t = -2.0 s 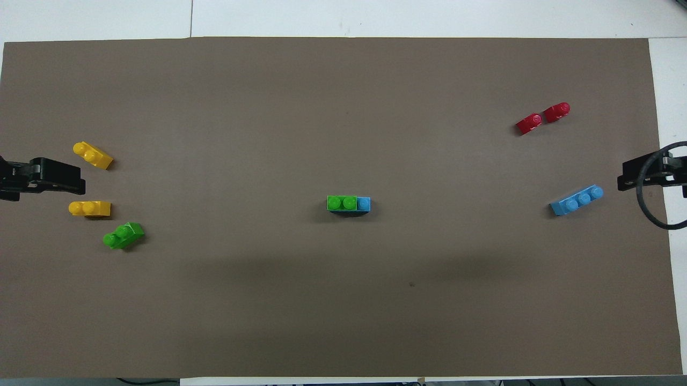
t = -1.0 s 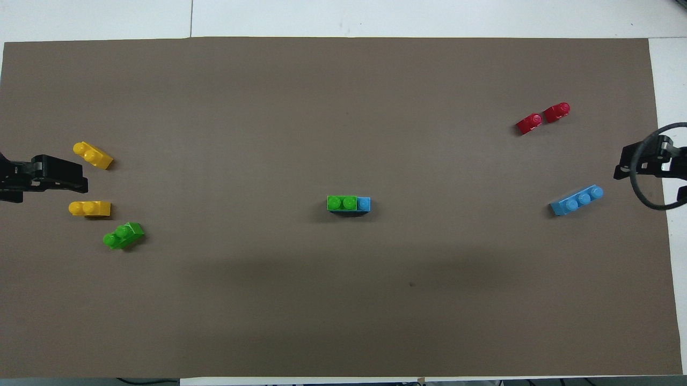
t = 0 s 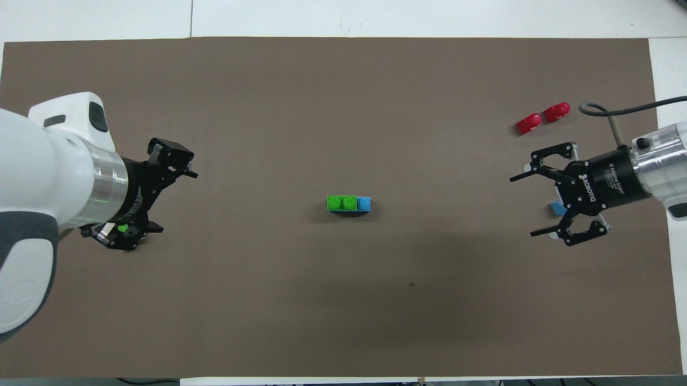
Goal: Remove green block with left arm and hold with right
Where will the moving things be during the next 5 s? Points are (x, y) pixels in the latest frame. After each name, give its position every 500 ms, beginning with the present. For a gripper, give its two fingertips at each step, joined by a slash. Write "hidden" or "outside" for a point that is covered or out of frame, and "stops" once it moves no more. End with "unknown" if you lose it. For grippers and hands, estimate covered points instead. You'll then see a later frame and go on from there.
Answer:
robot's left gripper: (187, 173)/(155, 222) (192, 187)/(172, 239) (223, 193)/(213, 244) (257, 205)/(253, 255) (298, 206)/(300, 251) (314, 198)/(318, 242) (321, 179)/(326, 221) (321, 176)/(326, 216) (324, 178)/(331, 217) (335, 191)/(342, 229) (335, 191)/(343, 229)
robot's right gripper: (534, 230)/(514, 181) (491, 221)/(479, 175) (454, 205)/(447, 161) (409, 197)/(405, 155) (386, 191)/(384, 151) (376, 196)/(374, 157) (381, 210)/(377, 172) (373, 213)/(371, 175) (357, 216)/(357, 178) stops

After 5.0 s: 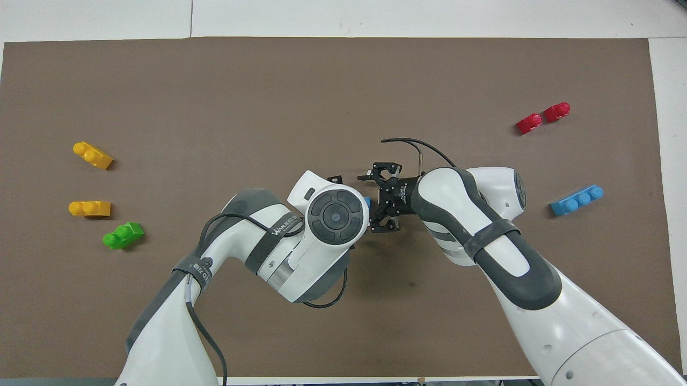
green block: hidden hidden hidden hidden hidden hidden hidden (280, 193) (236, 188) (166, 178) (142, 175)
long blue block: (349, 205) (349, 201) (349, 200) (349, 200) (349, 200) (349, 199) (350, 196) (378, 185) (441, 176) (499, 182) (512, 182)
robot's left gripper: (335, 191)/(342, 229) (335, 191)/(343, 229) (335, 190)/(343, 228) (335, 190)/(341, 218) (336, 191)/(338, 206) (335, 190)/(338, 204) (312, 183)/(314, 199) (265, 180)/(264, 197) (210, 174)/(205, 190) (156, 165)/(149, 179) (138, 163)/(130, 176)
robot's right gripper: (358, 217)/(359, 179) (359, 212)/(360, 185) (358, 206)/(358, 192) (358, 206)/(358, 192) (357, 207)/(358, 193) (357, 206)/(358, 192) (358, 204)/(359, 190) (398, 189)/(398, 175) (472, 183)/(471, 169) (517, 189)/(515, 175) (521, 186)/(519, 172)

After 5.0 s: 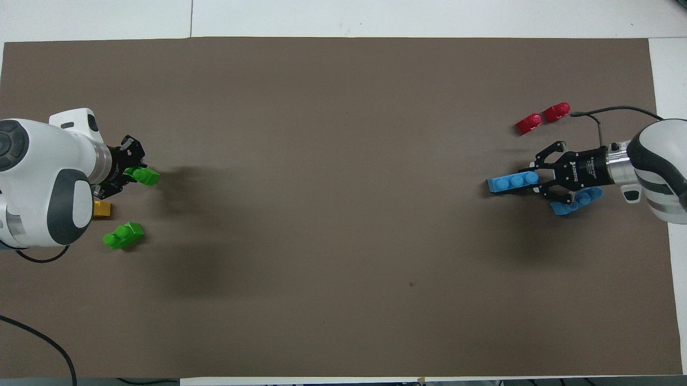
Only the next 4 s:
robot's left gripper: (138, 163)/(130, 176) (146, 160)/(138, 172) (154, 158)/(139, 179) (148, 149)/(124, 180) (106, 133)/(76, 170) (73, 136)/(16, 153) (54, 164)/outside (60, 167)/outside (64, 180)/(4, 185)
robot's right gripper: (521, 186)/(519, 172) (523, 193)/(518, 167) (526, 196)/(519, 162) (532, 189)/(525, 153) (553, 174)/(543, 128) (559, 167)/(536, 122) (598, 166)/(560, 132) (640, 158)/(587, 149) (669, 171)/(611, 170)

